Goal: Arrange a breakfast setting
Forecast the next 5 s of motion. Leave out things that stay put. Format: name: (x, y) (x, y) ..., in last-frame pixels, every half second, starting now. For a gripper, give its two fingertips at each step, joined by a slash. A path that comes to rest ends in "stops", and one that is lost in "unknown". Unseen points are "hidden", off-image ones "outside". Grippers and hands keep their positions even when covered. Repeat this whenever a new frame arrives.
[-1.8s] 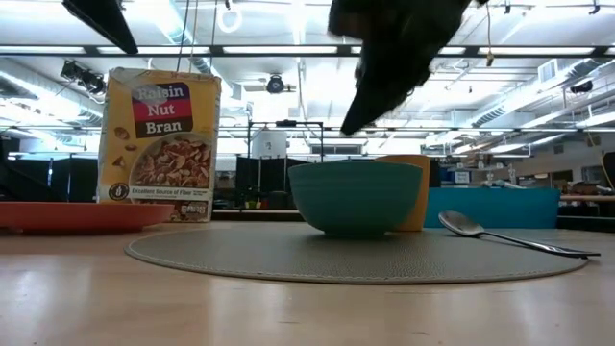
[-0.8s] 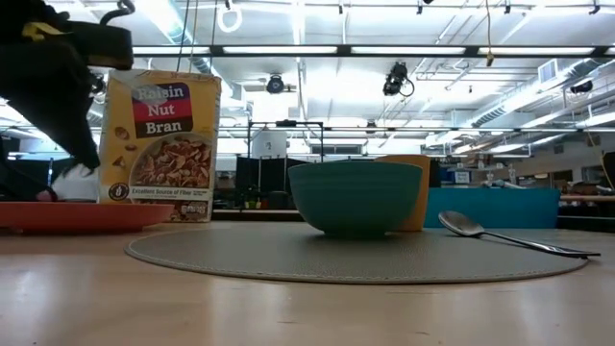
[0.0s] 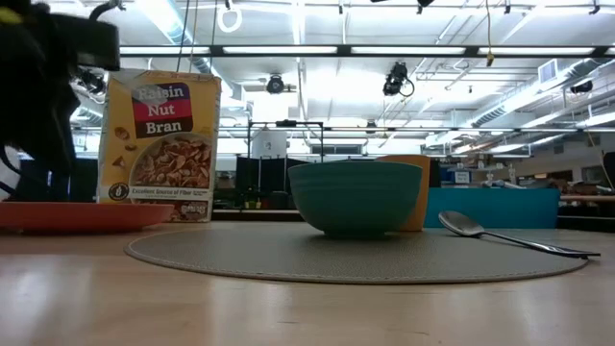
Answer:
orange plate: (79, 217) (79, 217) (81, 217) (94, 173) (120, 154) (164, 172) (208, 190) (223, 212) (217, 226) stops
robot's left gripper: (75, 173)/(68, 174) (112, 203)/(111, 211) (117, 213)/(117, 215) (101, 191)/(101, 191) outside (1, 146)/outside (74, 184)/(67, 185) (94, 181)/(82, 183) (121, 118)/(75, 113) (268, 23)/(264, 16) (289, 32)/(293, 27)
robot's right gripper: outside outside outside outside outside/(351, 5) outside/(323, 8) (338, 9)/(330, 20) (364, 43)/(356, 53) (444, 82)/(434, 89) (445, 169)/(439, 164) (431, 175)/(425, 171)

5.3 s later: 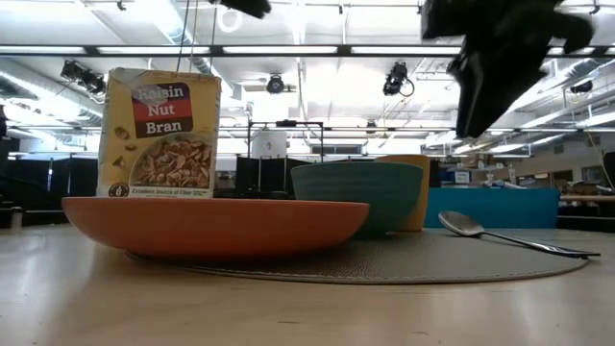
yellow cereal box: (159, 145) (159, 145) (159, 145) (158, 145) (157, 144) (168, 89) (207, 19) (238, 0) (251, 0) (264, 0) (274, 0)
robot's left gripper: (262, 17)/(269, 12) (215, 56)/(218, 56) (203, 64)/(204, 61) (194, 102)/(194, 100) (194, 106)/(195, 106) (202, 33)/(202, 33) outside outside outside outside outside
robot's right gripper: (468, 138)/(459, 137) (461, 71)/(449, 77) (482, 91)/(467, 95) (480, 91)/(463, 94) (472, 87)/(453, 88) (398, 45)/(393, 47) outside/(351, 22) outside/(329, 25) outside outside outside

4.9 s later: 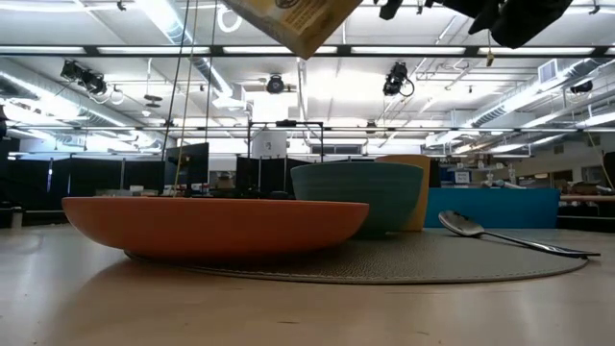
yellow cereal box: (274, 0) (274, 0) (281, 0) (344, 1) (414, 11) (486, 27) (480, 60) (465, 53) (465, 51) (455, 57) (447, 62)
robot's left gripper: outside outside outside outside outside outside outside outside outside (246, 16)/(241, 1) (246, 25)/(242, 12)
robot's right gripper: outside outside outside outside outside outside outside/(510, 4) outside outside outside outside

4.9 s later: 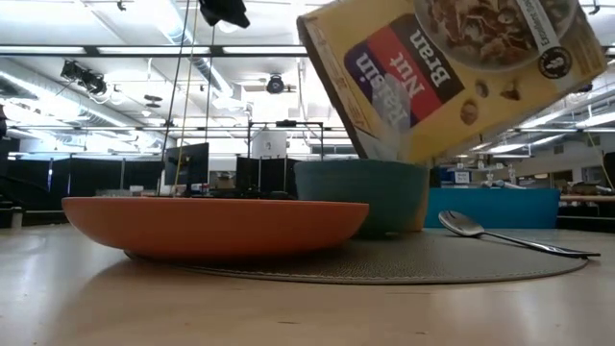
yellow cereal box: (450, 63) (438, 57) (427, 54) (424, 54) (428, 53) (433, 54) (443, 59) (449, 55) (448, 58) (432, 47) (432, 51)

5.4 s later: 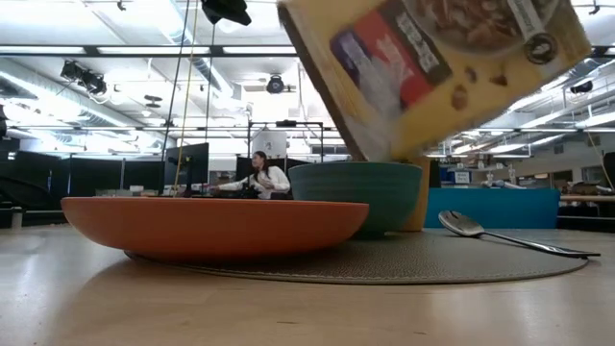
yellow cereal box: (431, 55) (451, 53) (460, 51) (470, 36) (485, 38) (489, 10) (469, 0) (438, 0) (409, 0) (389, 0) (381, 0)
robot's left gripper: (248, 23)/(243, 10) (248, 23)/(243, 10) (248, 22)/(244, 9) outside outside (261, 24)/(257, 12) (267, 10)/outside (284, 5)/outside outside outside outside

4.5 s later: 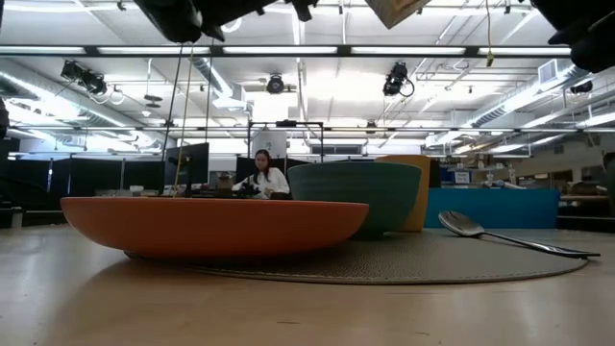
yellow cereal box: (389, 0) (382, 0) (363, 0) (308, 42) (252, 83) (197, 125) (166, 135) stops
robot's left gripper: outside outside outside outside (237, 104)/(241, 103) (183, 119)/(189, 120) (147, 139)/(153, 140) (144, 136)/(156, 137) (144, 118)/(164, 117) (152, 73)/(171, 69) (157, 42)/(175, 38)
robot's right gripper: outside outside outside outside outside/(431, 19) outside/(429, 24) outside/(429, 28) (427, 10)/(428, 39) (413, 18)/(418, 41) (409, 25)/(414, 48) (408, 62)/(420, 75)

